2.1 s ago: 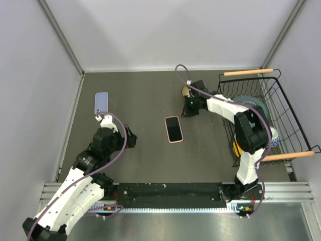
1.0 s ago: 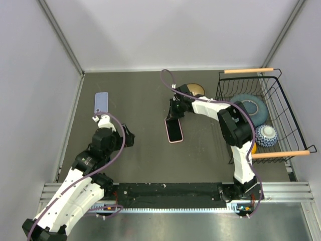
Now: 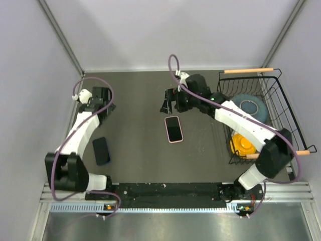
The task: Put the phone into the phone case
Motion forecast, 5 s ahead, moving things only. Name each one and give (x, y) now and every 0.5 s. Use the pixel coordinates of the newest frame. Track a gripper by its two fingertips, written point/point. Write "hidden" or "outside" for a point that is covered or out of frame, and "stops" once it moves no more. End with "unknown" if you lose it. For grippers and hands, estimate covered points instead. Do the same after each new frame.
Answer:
lavender phone case: hidden (101, 103) (101, 103) (101, 103) (109, 103) (127, 122) (145, 142) stops
robot's left gripper: (100, 121)/(109, 109) (97, 120)/(101, 111) (97, 116)/(100, 108) (98, 119)/(100, 112) (100, 114)/(100, 114) (119, 103)/(119, 103) (142, 127)/(142, 127) (144, 122)/(145, 128) (114, 102)/(125, 106) (82, 137)/(91, 131) (82, 150)/(82, 150)
robot's right gripper: (161, 111)/(174, 108) (172, 120)/(185, 115) (174, 122)/(188, 117) (173, 123)/(186, 118) (173, 126)/(186, 121) (182, 125)/(196, 119) (187, 125)/(203, 118) (189, 124)/(205, 117) (189, 125)/(205, 118) (192, 128)/(207, 120) (195, 128)/(210, 120)

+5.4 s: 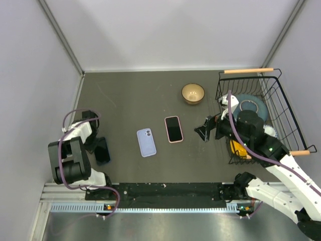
dark blue phone: (101, 151) (108, 154) (116, 158) (119, 160) (119, 160) (119, 160) (118, 158) (118, 157) (117, 156) (117, 156) (122, 158)
robot's left gripper: (90, 153)/(90, 153) (95, 153)/(95, 153) (112, 154)/(112, 154) (106, 152)/(113, 147) (118, 148)/(118, 148) (125, 162)/(125, 162) (126, 160)/(126, 160) (119, 134)/(119, 134) (98, 148)/(98, 148) (102, 152)/(102, 152) (116, 158)/(116, 158)

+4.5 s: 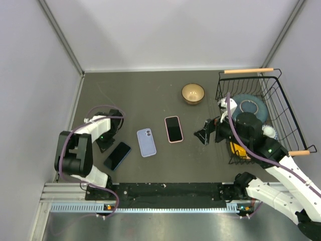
dark blue phone: (117, 156) (122, 158) (126, 160) (129, 162) (129, 162) (129, 162) (129, 162) (128, 161) (128, 157) (130, 152) (137, 150)
robot's left gripper: (101, 152)/(101, 152) (116, 158)/(116, 158) (115, 151)/(128, 146) (123, 126)/(137, 135) (125, 147)/(136, 159) (124, 151)/(134, 163) (125, 153)/(135, 164) (125, 154)/(134, 164) (126, 148)/(135, 157) (126, 145)/(136, 152) (132, 145)/(143, 150)
robot's right gripper: (194, 132)/(209, 124) (195, 132)/(209, 124) (195, 132)/(209, 124) (194, 131)/(209, 122) (194, 132)/(209, 123) (195, 132)/(209, 123) (195, 132)/(209, 123) (195, 132)/(209, 123) (193, 133)/(207, 124) (189, 133)/(203, 125) (183, 134)/(196, 129)

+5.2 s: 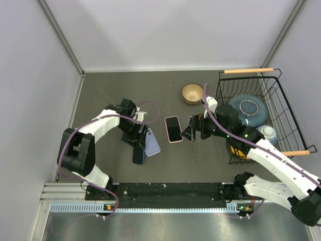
dark blue phone: (139, 150) (145, 149) (146, 150) (146, 150) (145, 150) (146, 150) (146, 150) stops
robot's left gripper: (134, 145)/(145, 148) (146, 145)/(146, 145) (130, 132)/(139, 130) (101, 127)/(116, 119) (101, 130)/(114, 121) (101, 130)/(114, 121) (101, 131)/(113, 121) (98, 131)/(111, 121) (98, 131)/(111, 121) (98, 131)/(111, 121) (100, 130)/(113, 120)
robot's right gripper: (181, 134)/(194, 129) (179, 138)/(192, 133) (173, 144)/(186, 139) (145, 149)/(160, 142) (140, 148)/(155, 141) (141, 147)/(156, 141) (138, 146)/(154, 140) (139, 147)/(155, 142) (140, 149)/(155, 144) (141, 149)/(153, 145) (140, 148)/(152, 143)

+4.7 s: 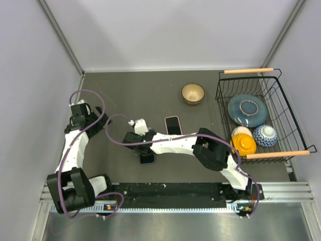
lavender phone case: (148, 142) (148, 142) (148, 142) (147, 143) (147, 144) (148, 144) (148, 143) (148, 143) (148, 143) (144, 147) (144, 147)
dark blue phone: (146, 150) (147, 146) (149, 143) (150, 142) (146, 139) (147, 142) (147, 141) (147, 142) (147, 142) (144, 146) (144, 147)
robot's left gripper: (98, 131)/(111, 121) (102, 130)/(114, 120) (102, 129)/(115, 120) (103, 129)/(115, 120) (103, 129)/(115, 120) (103, 129)/(115, 120) (110, 133)/(120, 125) (120, 139)/(128, 132) (125, 140)/(134, 133) (125, 123)/(132, 119) (140, 128)/(142, 127)
robot's right gripper: (141, 149)/(153, 144) (140, 145)/(152, 140) (144, 141)/(155, 135) (143, 141)/(154, 134) (141, 139)/(151, 131) (142, 144)/(149, 135) (146, 145)/(151, 139) (147, 141)/(156, 131) (148, 149)/(157, 140) (147, 159)/(156, 152) (146, 160)/(155, 154)

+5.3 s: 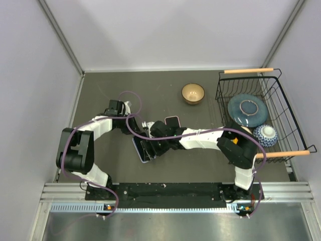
lavender phone case: (144, 148) (144, 148) (144, 148) (144, 148) (144, 148) (143, 148) (141, 148) (142, 148) (146, 146) (149, 142) (150, 137)
dark blue phone: (144, 147) (144, 147) (144, 148) (144, 148) (144, 148) (143, 148) (141, 148) (142, 148) (146, 146) (149, 142) (150, 137)
robot's left gripper: (139, 132)/(141, 132) (129, 131)/(131, 130) (128, 143)/(135, 140) (133, 143)/(137, 141) (135, 142)/(135, 142) (135, 143)/(135, 143) (134, 147)/(134, 147) (131, 148)/(135, 147) (132, 148)/(138, 145) (138, 141)/(145, 138) (147, 139)/(149, 139)
robot's right gripper: (146, 160)/(155, 154) (147, 158)/(157, 152) (147, 144)/(156, 139) (144, 148)/(153, 144) (140, 148)/(150, 146) (141, 146)/(147, 146) (140, 145)/(143, 146) (144, 145)/(146, 146) (145, 146)/(145, 146) (154, 136)/(154, 136) (154, 137)/(154, 137)

